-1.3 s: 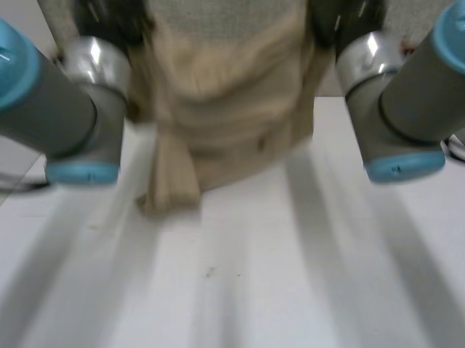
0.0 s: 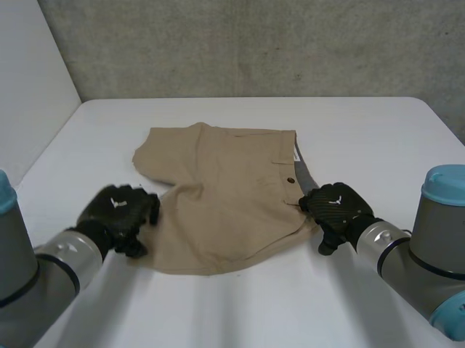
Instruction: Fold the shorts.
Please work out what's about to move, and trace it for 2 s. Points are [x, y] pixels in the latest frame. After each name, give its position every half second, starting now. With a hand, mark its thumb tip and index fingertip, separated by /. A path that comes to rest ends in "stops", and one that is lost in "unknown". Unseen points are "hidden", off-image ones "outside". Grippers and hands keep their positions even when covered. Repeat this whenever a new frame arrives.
tan shorts: [224, 199] [224, 198] [224, 196] [225, 192] [221, 159]
left black-gloved robot hand: [142, 252]/[154, 221] [145, 281]/[164, 237] [143, 262]/[154, 239] [142, 242]/[148, 228] [117, 142]/[121, 129]
right black-gloved robot hand: [323, 250]/[303, 207] [326, 247]/[307, 211] [326, 245]/[309, 212] [322, 235]/[312, 213] [352, 149]/[346, 135]

